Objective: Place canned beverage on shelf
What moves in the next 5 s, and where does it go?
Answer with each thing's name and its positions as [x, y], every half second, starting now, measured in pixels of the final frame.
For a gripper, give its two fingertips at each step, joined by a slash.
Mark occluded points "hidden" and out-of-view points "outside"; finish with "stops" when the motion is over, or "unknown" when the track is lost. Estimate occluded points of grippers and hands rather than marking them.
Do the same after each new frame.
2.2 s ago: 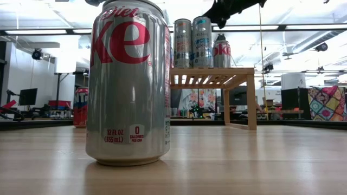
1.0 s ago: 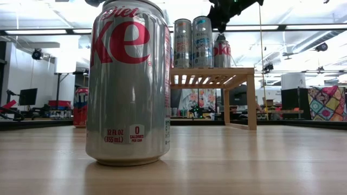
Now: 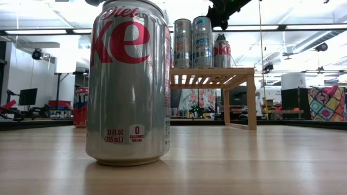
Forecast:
robot's right gripper: [197, 28]/[197, 28] [194, 14]/[194, 14] [197, 22]/[197, 22] [195, 30]/[195, 30] [194, 28]/[194, 28] [195, 25]/[195, 25] [193, 32]/[193, 32] [192, 30]/[192, 30] [192, 25]/[192, 25] [211, 22]/[211, 22] [213, 32]/[213, 32]

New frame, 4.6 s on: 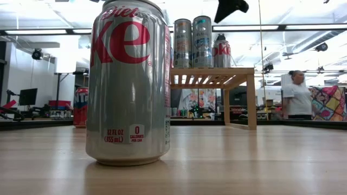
robot's left gripper: outside outside outside outside outside outside outside [92, 32]/[92, 27] [85, 52]/[85, 52] [84, 79]/[84, 79] [84, 79]/[85, 79]
robot's right gripper: [215, 23]/[215, 23] [211, 33]/[211, 33] [208, 34]/[208, 34] [206, 32]/[206, 32] [200, 8]/[200, 8] outside outside outside outside [196, 2]/[196, 2] [196, 2]/[196, 2]

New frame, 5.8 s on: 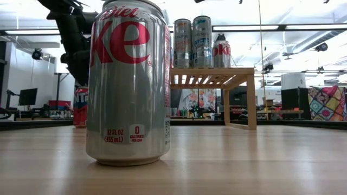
red Mountain Dew can: [84, 107] [84, 107] [84, 107] [84, 106] [83, 102] [81, 79] [87, 40] hidden hidden hidden hidden
robot's left gripper: [84, 83]/[89, 83] [87, 82]/[93, 82] [87, 86]/[93, 86] [87, 92]/[93, 92] [85, 97]/[89, 98] [82, 73]/[88, 73] [82, 40]/[85, 32] [110, 17]/[114, 5] [135, 18]/[140, 10] [143, 29]/[147, 25] [143, 35]/[147, 32]
robot's right gripper: [196, 1]/[196, 2] [196, 2]/[196, 2] [196, 2]/[196, 2] [196, 2]/[196, 2] [196, 1]/[196, 2] [196, 2]/[196, 2] [196, 2]/[196, 2] [198, 3]/[198, 3] [200, 6]/[200, 6] stops

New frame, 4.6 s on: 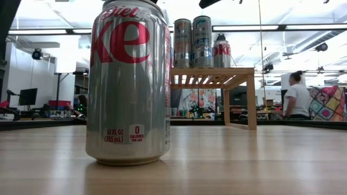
robot's left gripper: [144, 30]/[148, 27] [143, 35]/[147, 33] [148, 40]/[152, 38] [148, 40]/[152, 39] [148, 40]/[152, 39] [148, 40]/[152, 39] [148, 41]/[152, 40] [149, 40]/[153, 39] [150, 34]/[153, 33] [147, 23]/[150, 21] outside
robot's right gripper: [202, 7]/[202, 7] [202, 7]/[202, 7] [203, 9]/[203, 9] [204, 9]/[204, 10] [204, 9]/[204, 9] [204, 9]/[204, 9] [203, 9]/[203, 9] [203, 10]/[203, 10] [203, 9]/[203, 9] [199, 6]/[199, 6] outside

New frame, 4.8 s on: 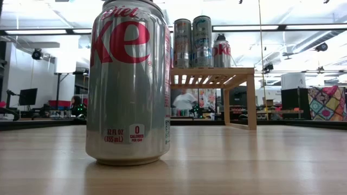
robot's left gripper: [144, 10]/[147, 5] [134, 4]/outside [123, 10]/outside [125, 36]/[126, 32] [132, 40]/[133, 40] [139, 45]/[139, 45] [142, 48]/[142, 48] [145, 43]/[145, 43] [148, 47]/[148, 47] [137, 30]/[137, 30] [121, 11]/[121, 11]
robot's right gripper: outside outside outside outside [166, 3]/[166, 3] [169, 10]/[169, 10] [169, 10]/[169, 10] [169, 10]/[169, 10] [169, 8]/[169, 8] outside outside

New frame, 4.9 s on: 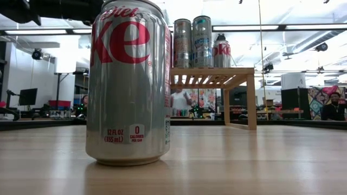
robot's left gripper: [122, 13]/[122, 12] [124, 10]/[124, 10] [138, 7]/[138, 7] [151, 16]/[151, 16] [158, 30]/[158, 30] [159, 30]/[159, 30] [161, 32]/[161, 32] [161, 34]/[161, 34] [158, 39]/[158, 39] stops

